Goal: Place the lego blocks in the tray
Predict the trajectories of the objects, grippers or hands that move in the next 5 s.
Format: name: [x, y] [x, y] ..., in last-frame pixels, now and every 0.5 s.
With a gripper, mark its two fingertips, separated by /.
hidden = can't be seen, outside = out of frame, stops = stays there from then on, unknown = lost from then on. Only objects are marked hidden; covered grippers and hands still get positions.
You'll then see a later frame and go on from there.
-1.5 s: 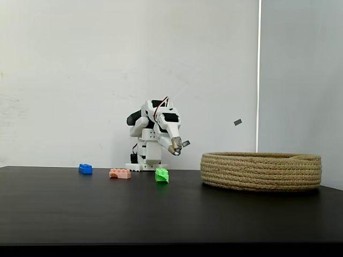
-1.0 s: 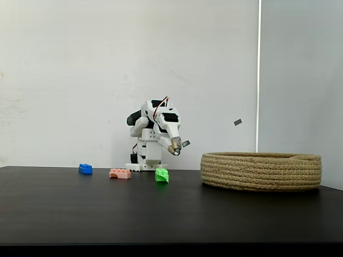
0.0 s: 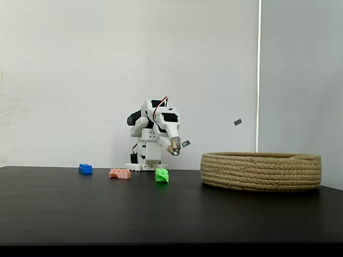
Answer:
green lego block: [162, 175] [162, 175] [162, 175] [162, 175] [162, 175] [160, 175] [154, 175] [153, 167] [184, 124] [235, 124] [241, 138]
gripper: [179, 157]/[179, 157] [172, 143]/[170, 142] [163, 147]/[154, 143] [154, 166]/[143, 165] [150, 175]/[140, 176] [149, 184]/[139, 187] [149, 188]/[146, 190] [150, 185]/[147, 186] [188, 135]/[185, 132] [245, 132]/[239, 130] [252, 145]/[237, 145]

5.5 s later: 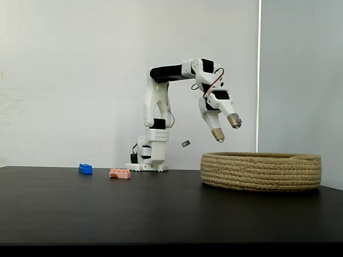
pink lego block: [120, 173] [120, 173] [120, 173] [120, 173] [120, 173] [120, 173] [137, 142] [214, 115] [233, 126] [237, 160] hidden
gripper: [231, 146]/[202, 147] [163, 142]/[132, 145] [140, 164]/[114, 165] [132, 177]/[105, 178] [129, 183]/[103, 183] [125, 187]/[118, 187] [142, 154]/[134, 154] [220, 118]/[212, 119] [242, 128]/[230, 132] [236, 145]/[211, 150] [173, 150]/[146, 152]

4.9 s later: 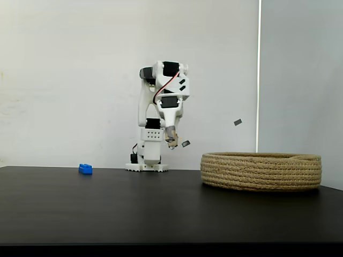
blue lego block: [85, 169] [85, 169] [85, 169] [85, 169] [85, 169] [85, 169] [86, 169] [90, 139] [151, 129] [211, 128] hidden
gripper: [182, 153]/[157, 155] [135, 145]/[105, 145] [114, 148]/[94, 151] [107, 155]/[95, 156] [88, 168]/[81, 168] [86, 175]/[77, 175] [83, 183]/[80, 182] [81, 152]/[78, 153] [160, 127]/[151, 128] [217, 135]/[208, 136] [246, 146]/[225, 149]

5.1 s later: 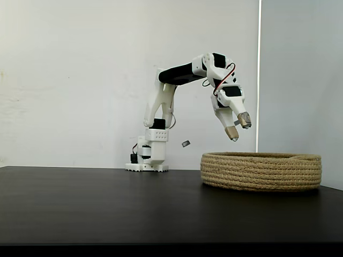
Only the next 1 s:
gripper: [245, 147]/[216, 149] [208, 145]/[197, 145] [173, 139]/[173, 139]

